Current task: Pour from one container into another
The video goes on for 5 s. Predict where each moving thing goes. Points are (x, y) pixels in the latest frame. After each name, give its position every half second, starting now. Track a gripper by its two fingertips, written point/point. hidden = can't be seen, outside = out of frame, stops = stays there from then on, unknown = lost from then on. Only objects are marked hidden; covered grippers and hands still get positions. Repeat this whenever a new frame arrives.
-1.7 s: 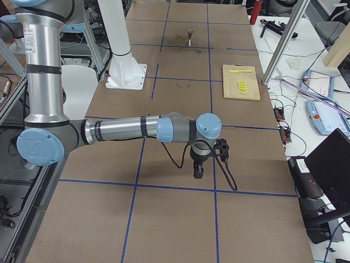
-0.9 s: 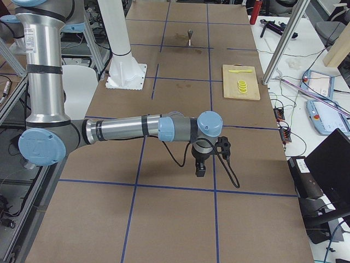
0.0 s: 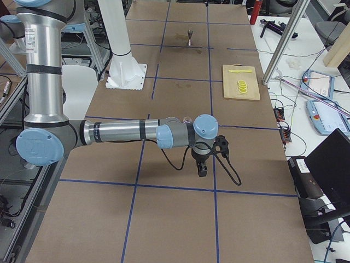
robot's left gripper: (208, 6)/(205, 10) (208, 17)/(205, 21) (199, 26)/(198, 30) (190, 29)/(190, 34) (187, 29)/(186, 35) (185, 32)/(184, 38) (185, 37)/(184, 42) (185, 40)/(184, 46) (188, 39)/(187, 45) (189, 40)/(189, 45) (190, 41)/(190, 45)

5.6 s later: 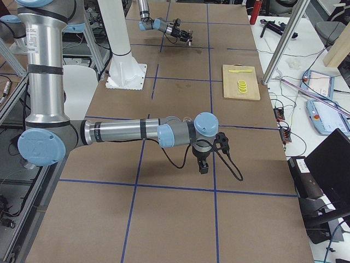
robot's right gripper: (197, 153)/(201, 170) (197, 153)/(201, 170) (197, 152)/(202, 170) (200, 145)/(207, 161) (205, 127)/(211, 143) (193, 113)/(196, 128) (183, 107)/(186, 119) (179, 111)/(180, 122) (181, 116)/(181, 127) (183, 119)/(183, 129) (187, 119)/(187, 130)

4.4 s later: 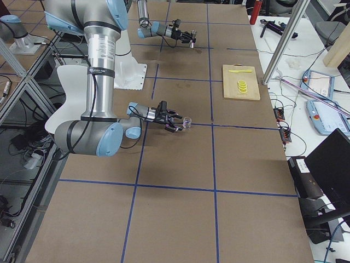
steel jigger: (193, 38) (193, 38) (193, 38) (193, 39) (192, 40) (192, 44) (192, 48) (192, 49) (192, 51) stops
small clear glass cup: (187, 123) (187, 123) (187, 123) (190, 112) (193, 97) (195, 77) (194, 60) (193, 52) (193, 45) stops
robot's left gripper: (194, 43)/(194, 45) (194, 43)/(194, 45) (194, 43)/(194, 45) (194, 43)/(194, 45) (194, 44)/(193, 46) (193, 49)/(192, 51) (194, 55)/(193, 56) (194, 57)/(193, 59) stops
robot's right gripper: (183, 118)/(183, 129) (187, 120)/(187, 130) (189, 121)/(189, 129) (190, 119)/(190, 125) (195, 100)/(196, 105) (197, 77)/(199, 82) (196, 57)/(198, 62) (194, 49)/(196, 53) (194, 45)/(196, 48) stops

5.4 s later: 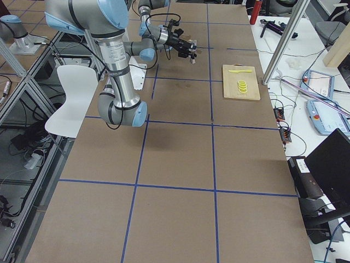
robot's right gripper: (193, 47)/(196, 48) (194, 47)/(197, 47) (194, 48)/(198, 47) (195, 49)/(199, 47) (195, 50)/(199, 47) (195, 50)/(199, 47) (195, 49)/(199, 46) (195, 47)/(199, 43) stops

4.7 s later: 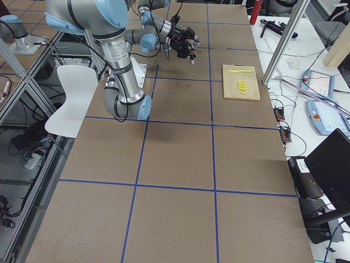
steel jigger: (192, 54) (192, 54) (192, 52) (192, 49) (192, 43) (191, 34) (191, 26) (191, 25) (190, 29) (189, 32) (187, 35)
small clear glass cup: (195, 40) (195, 40) (195, 41) (195, 42) (195, 47) (195, 54) (196, 62) (196, 65) stops
robot's left gripper: (194, 60)/(192, 62) (193, 60)/(191, 62) (193, 60)/(191, 62) (193, 56)/(191, 57) (194, 46)/(192, 47) (191, 37)/(190, 38) (192, 28)/(191, 30) (192, 31)/(191, 32) (192, 33)/(191, 34) (190, 37)/(189, 39) (188, 41)/(187, 42)
robot's right gripper: (195, 47)/(199, 42) (195, 47)/(199, 42) (196, 46)/(200, 42) (195, 45)/(199, 44) (195, 55)/(198, 56) (196, 64)/(198, 67) (196, 66)/(198, 69) stops

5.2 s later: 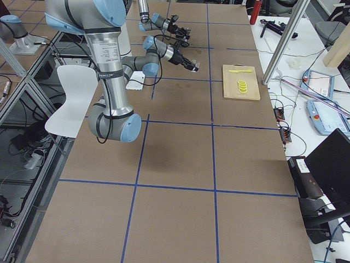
robot's left gripper: (188, 41)/(187, 42) (187, 42)/(186, 43) (187, 43)/(186, 44) (186, 44)/(185, 45) (186, 44)/(185, 45) (187, 43)/(184, 46) (187, 41)/(182, 45) (185, 38)/(180, 43) (181, 37)/(176, 42) (179, 31)/(173, 35) (188, 19)/(182, 24)
robot's right gripper: (195, 67)/(198, 70) (195, 67)/(198, 70) (195, 67)/(198, 70) (195, 67)/(198, 70) (195, 66)/(198, 69) (195, 66)/(198, 69) (195, 66)/(198, 69) (195, 66)/(198, 69) (195, 66)/(198, 69) (195, 69)/(197, 73) (194, 75)/(195, 79)

